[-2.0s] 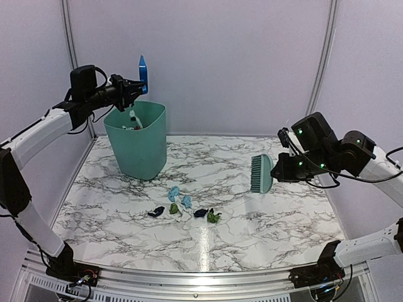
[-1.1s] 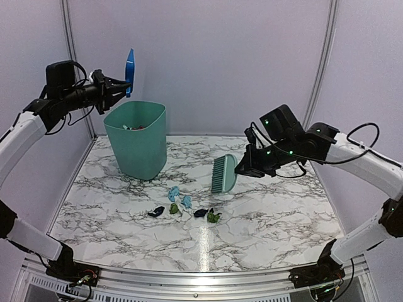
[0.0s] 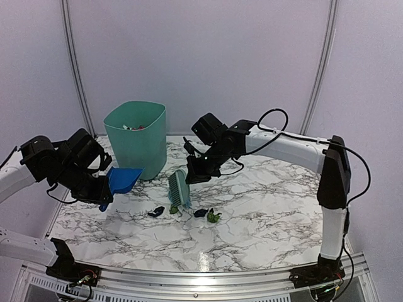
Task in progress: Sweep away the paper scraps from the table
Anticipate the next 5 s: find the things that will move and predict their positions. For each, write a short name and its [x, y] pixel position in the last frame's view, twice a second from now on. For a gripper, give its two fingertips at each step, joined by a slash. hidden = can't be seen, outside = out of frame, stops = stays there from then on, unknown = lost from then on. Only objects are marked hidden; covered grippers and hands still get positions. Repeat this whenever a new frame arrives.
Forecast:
blue dustpan: [122, 182] [133, 206] [149, 219] [165, 231] [183, 230] [193, 227] [199, 227] [201, 225] [201, 218] [201, 207] [204, 195]
mint green hand brush: [180, 188] [204, 194] [223, 184] [233, 182] [230, 196] [223, 205] [216, 209] [216, 210] [217, 204] [219, 193] [228, 173]
smaller light blue paper scrap: [186, 201] hidden [204, 194] [205, 194] [205, 194] [205, 195] [203, 196] hidden hidden hidden hidden
dark navy paper scrap: [201, 213] [210, 218] [210, 219] [210, 219] [210, 219] [209, 219] [206, 220] [204, 220] [200, 216] [199, 207] [201, 196]
green paper scrap: [174, 208] [189, 206] [209, 209] [210, 209] [210, 209] [207, 211] [199, 212] [197, 213] [194, 209] [192, 200] [193, 190]
green paper scrap: [213, 217] [222, 220] [222, 220] [222, 220] [222, 220] [221, 221] [217, 224] [215, 224] [212, 218] [211, 210] [214, 199]
larger white paper scrap: [182, 208] hidden hidden [217, 203] [217, 203] [214, 204] hidden hidden [201, 201] [202, 196] [204, 185]
robot's left gripper: [108, 200]/[111, 200] [115, 220]/[118, 222] [127, 232]/[130, 234] [143, 243]/[146, 246] [165, 241]/[167, 244] [171, 232]/[173, 235] [176, 231]/[179, 233] [178, 230]/[180, 232] [178, 223]/[180, 225] [180, 217]/[183, 220] [185, 207]/[187, 209]
robot's right gripper: [188, 182]/[188, 182] [211, 188]/[212, 188] [232, 173]/[233, 173] [248, 179]/[248, 178] [239, 194]/[240, 194] [227, 201]/[228, 200] [220, 204]/[221, 204] [219, 205]/[219, 205] [222, 199]/[223, 199] [229, 188]/[230, 188] [236, 169]/[237, 169]

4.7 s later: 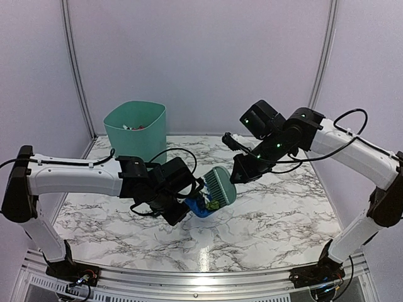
blue dustpan: [201, 202] [205, 188] [205, 172] [196, 152] [180, 114] [161, 92] [151, 92] [151, 88] [149, 82] [140, 78] [124, 90]
mint green hand brush: [221, 187] [235, 160] [251, 141] [268, 137] [264, 140] [262, 142] [262, 144] [262, 144] [262, 144] [260, 144] [249, 142]
dark navy paper scrap: [201, 202] [202, 191] [199, 178] [191, 160] [175, 119] [154, 97] hidden hidden hidden hidden hidden
green paper scrap: [193, 196] [194, 184] [191, 171] [181, 155] [166, 118] [149, 99] [134, 117] hidden hidden hidden hidden
green paper scrap: [213, 205] [214, 192] [212, 177] [203, 156] [185, 112] [162, 89] hidden hidden hidden hidden hidden
larger white paper scrap: [204, 191] [204, 180] [200, 167] [190, 149] [173, 111] [152, 92] [145, 92] [143, 111] hidden hidden hidden
robot's left gripper: [181, 213]/[184, 216] [187, 202]/[190, 205] [186, 195]/[189, 197] [179, 176]/[182, 178] [167, 138]/[171, 138] [151, 110]/[154, 109] [145, 110]/[147, 108] [147, 103]/[149, 100] [150, 102]/[151, 99] [140, 87]/[140, 83] [127, 108]/[128, 105]
robot's right gripper: [232, 181]/[232, 181] [243, 159]/[244, 159] [269, 130]/[269, 131] [280, 139]/[281, 139] [275, 141]/[276, 141] [273, 144]/[274, 144] [273, 145]/[274, 145] [273, 144]/[274, 145] [272, 145]/[273, 145] [272, 144]/[273, 144] [261, 143]/[262, 143]

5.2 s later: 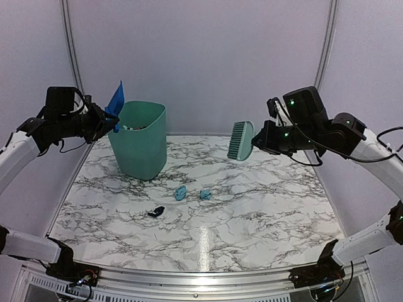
blue dustpan: [115, 104] [97, 130] [94, 143] [100, 149] [113, 159] [135, 180] [148, 199] [158, 206] [152, 227] [159, 228] [171, 228]
mint green hand brush: [242, 141] [194, 165] [159, 197] [155, 219] [202, 220] [216, 199] [245, 199] [253, 205] [241, 204] [219, 207] [195, 203]
long dark paper scrap: [156, 212] [156, 212] [156, 212] hidden [180, 216] stops
small white paper scrap: [184, 216] [184, 216] [184, 216] [184, 216] [216, 219] [220, 220] [220, 220] [220, 220] [220, 220] [216, 220] [195, 222]
robot's left gripper: [116, 123]/[117, 120] [94, 152]/[97, 151] [89, 166]/[92, 165] [94, 171]/[96, 170] [103, 180]/[106, 180] [120, 199]/[123, 200] [126, 219]/[129, 221] [136, 219]/[139, 222] [129, 235]/[132, 237] [137, 236]/[140, 238] [148, 234]/[151, 236]
robot's right gripper: [253, 141]/[254, 141] [203, 162]/[204, 163] [170, 189]/[171, 189] [164, 209]/[165, 210] [214, 211]/[215, 211] [228, 193]/[229, 193] [255, 186]/[256, 186] [259, 198]/[259, 197] [241, 197]/[242, 197] [216, 201]/[217, 201] [198, 199]/[199, 198]

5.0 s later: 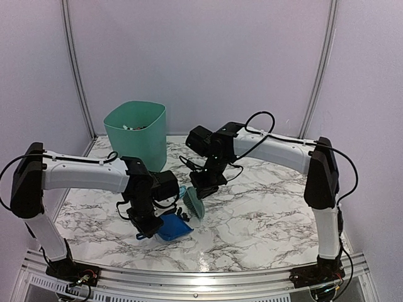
blue dustpan: [171, 228] [176, 228] [173, 232] [175, 234] [181, 235] [188, 235] [189, 234] [188, 232] [190, 224] [193, 197] [183, 145]
mint green hand brush: [195, 203] [195, 206] [199, 200] [204, 201] [207, 210] [210, 220] [206, 221] [207, 216] [221, 198] [246, 174] [252, 178]
long dark paper scrap: [183, 215] [184, 217] [181, 224] [183, 228] [188, 228] [193, 229] [188, 231] [185, 231] [185, 223] [186, 199] [175, 149]
small white paper scrap: [195, 222] [200, 226] [201, 230] [200, 231] [200, 229] [199, 228] [193, 229] [189, 228] [191, 220] [192, 193] [177, 143]
robot's left gripper: [148, 234]/[150, 236] [154, 233]/[156, 235] [152, 241]/[154, 243] [147, 245]/[149, 247] [159, 245]/[161, 248] [165, 242]/[167, 245] [166, 241]/[168, 243] [168, 240]/[170, 243] [168, 236]/[170, 238] [172, 218]/[175, 220] [163, 167]/[166, 167]
robot's right gripper: [199, 199]/[200, 198] [198, 202]/[198, 202] [202, 201]/[203, 201] [239, 182]/[240, 181] [238, 207]/[239, 207] [217, 214]/[217, 213] [213, 213]/[214, 213] [213, 209]/[213, 208] [228, 192]/[229, 192] [260, 164]/[260, 165] [260, 173]/[261, 173]

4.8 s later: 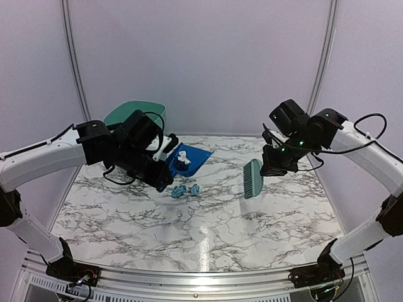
blue dustpan: [188, 161] [173, 110] [158, 93] [147, 84] [141, 68] [135, 58] [129, 57] [117, 80] [112, 113] [118, 130] [124, 145]
mint green hand brush: [254, 178] [249, 177] [246, 176] [243, 176] [244, 179] [242, 178] [222, 166] [200, 159] [186, 156] [186, 167] [192, 178]
long dark paper scrap: [180, 165] [163, 116] hidden hidden [136, 120] hidden hidden hidden hidden hidden hidden
small white paper scrap: [184, 157] [163, 112] [149, 98] hidden [132, 112] [137, 124] [138, 128] stops
robot's left gripper: [168, 180]/[171, 181] [158, 130]/[160, 130] [148, 111]/[150, 109] [143, 103]/[144, 101] [142, 83]/[142, 79] [139, 68]/[138, 65] [134, 67]/[133, 64] [116, 98]/[117, 95] [107, 136]/[109, 134] [110, 158]/[113, 157] [114, 166]/[116, 166]
robot's right gripper: [262, 173]/[262, 173] [257, 173]/[258, 173] [254, 171]/[255, 172] [253, 170]/[254, 171] [253, 174]/[254, 175] [252, 174]/[253, 174] [234, 160]/[235, 160] [209, 154]/[210, 155] [195, 150]/[196, 151] [193, 161]/[193, 161] [201, 172]/[202, 173]

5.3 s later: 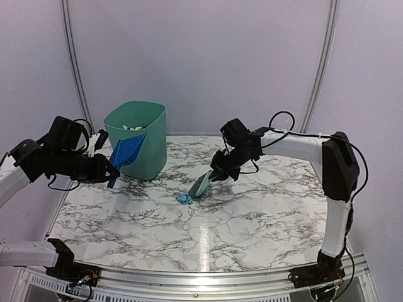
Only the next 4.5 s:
blue dustpan: [127, 154] [127, 170] [123, 186] [134, 201] [152, 212] [166, 213] [174, 211] [176, 210] [179, 205] [181, 189]
mint green hand brush: [201, 184] [203, 168] [221, 140] [227, 154] [223, 179] [210, 186] [190, 194] [188, 192] [197, 177] [221, 147]
larger light blue paper scrap: [184, 199] [184, 200] [184, 200] [184, 200] [184, 200] [184, 201] [181, 204] [178, 208] [176, 207] [176, 194]
smaller light blue paper scrap: [204, 192] [208, 193] [208, 193] [208, 193] [207, 193] [203, 195] [189, 205] [187, 207] [187, 206] [187, 191]
robot's left gripper: [116, 175]/[118, 174] [114, 192]/[117, 192] [106, 208]/[109, 209] [114, 221]/[117, 222] [134, 222]/[137, 223] [146, 221]/[149, 223] [153, 219]/[155, 221] [157, 219]/[159, 221] [160, 218]/[162, 220] [163, 206]/[166, 208]
robot's right gripper: [210, 178]/[211, 178] [212, 161]/[213, 162] [229, 130]/[230, 130] [229, 154]/[230, 154] [227, 177]/[228, 177] [216, 182]/[216, 182] [194, 193]/[194, 192] [191, 189]/[192, 189] [201, 177]/[202, 177] [222, 143]/[223, 143]

